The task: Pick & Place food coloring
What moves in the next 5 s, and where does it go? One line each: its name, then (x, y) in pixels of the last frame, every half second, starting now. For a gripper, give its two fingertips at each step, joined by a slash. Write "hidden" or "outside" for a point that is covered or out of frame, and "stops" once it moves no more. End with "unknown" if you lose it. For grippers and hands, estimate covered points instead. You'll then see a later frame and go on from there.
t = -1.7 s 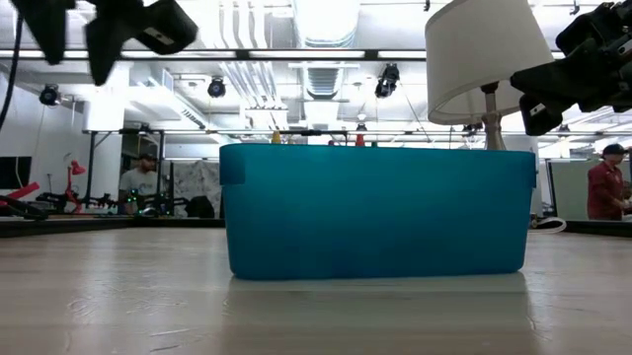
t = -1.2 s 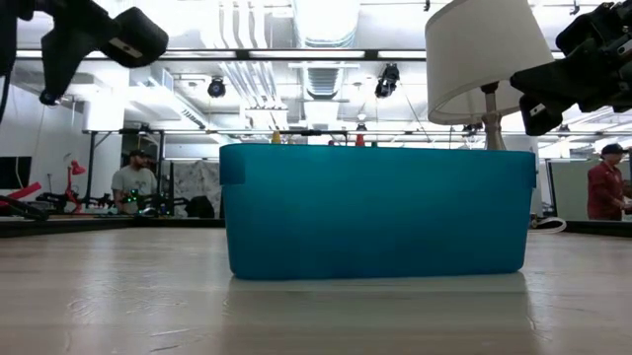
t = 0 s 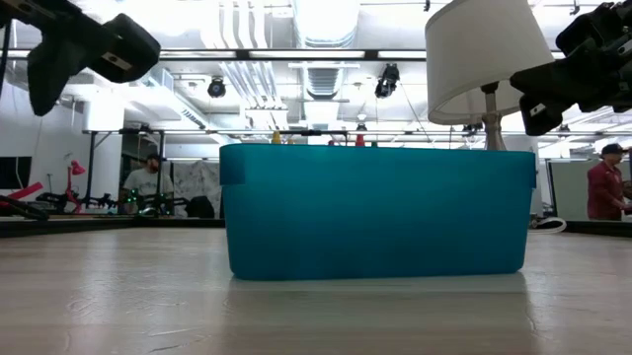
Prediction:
small food coloring bottle: hidden hidden hidden hidden hidden hidden (43, 154) (186, 100) (255, 132) (314, 144) (328, 159)
robot's left gripper: (52, 97)/outside (16, 147)/outside (6, 209)/outside (8, 238)/outside (8, 250)/outside outside (58, 161)/(37, 156) (207, 97)/(197, 93) (264, 131)/(258, 128) (327, 130)/(323, 127) (340, 153)/(334, 152)

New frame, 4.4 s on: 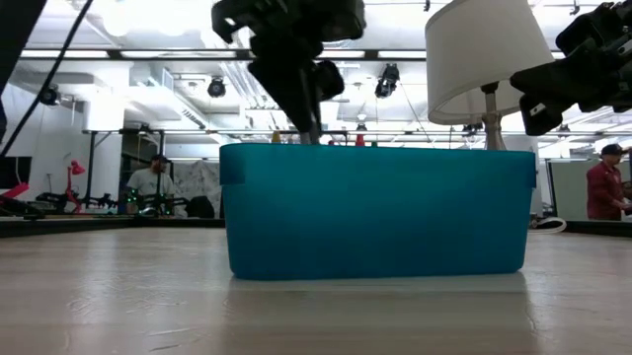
small food coloring bottle: (311, 141) (325, 156) hidden hidden hidden hidden hidden hidden hidden hidden (353, 141)
robot's left gripper: (319, 127)/(315, 125) (338, 148)/(332, 147) (348, 154)/(341, 154) (360, 177)/(354, 177) (347, 190)/(340, 190) (354, 197)/(346, 197) (347, 196)/(339, 196) (347, 198)/(338, 200) (336, 202)/(329, 204) (351, 174)/(344, 175) (364, 141)/(355, 143)

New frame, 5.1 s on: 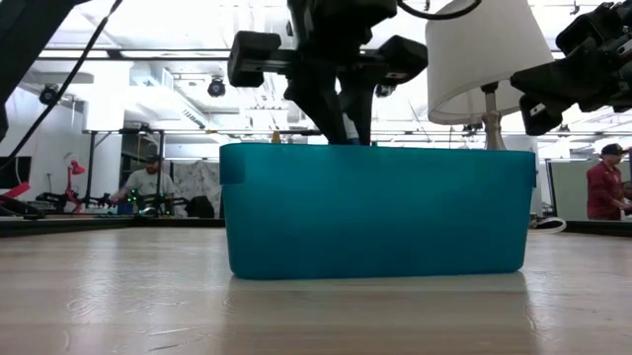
robot's left gripper: (366, 140)/(357, 142) (357, 179)/(347, 181) (338, 209)/(327, 211) (352, 206)/(336, 209) (352, 206)/(337, 210) (350, 191)/(335, 194) (355, 156)/(342, 158) (344, 89)/(334, 89) (308, 80)/(298, 79) (247, 78)/(247, 78) (227, 66)/(227, 66)

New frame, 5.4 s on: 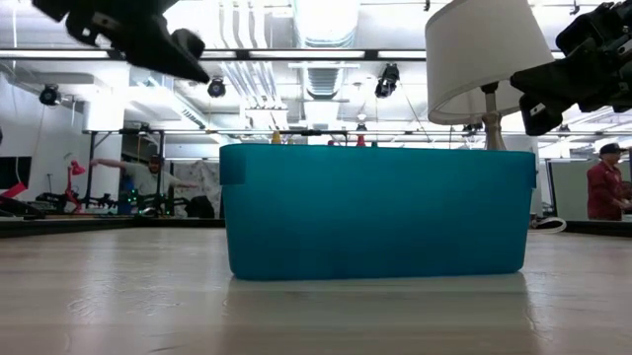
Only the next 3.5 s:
robot's left gripper: (210, 71)/(210, 71) (188, 90)/(188, 90) (167, 90)/(167, 90) (153, 87)/(153, 87) (146, 95)/(146, 95) (149, 109)/(149, 109) stops

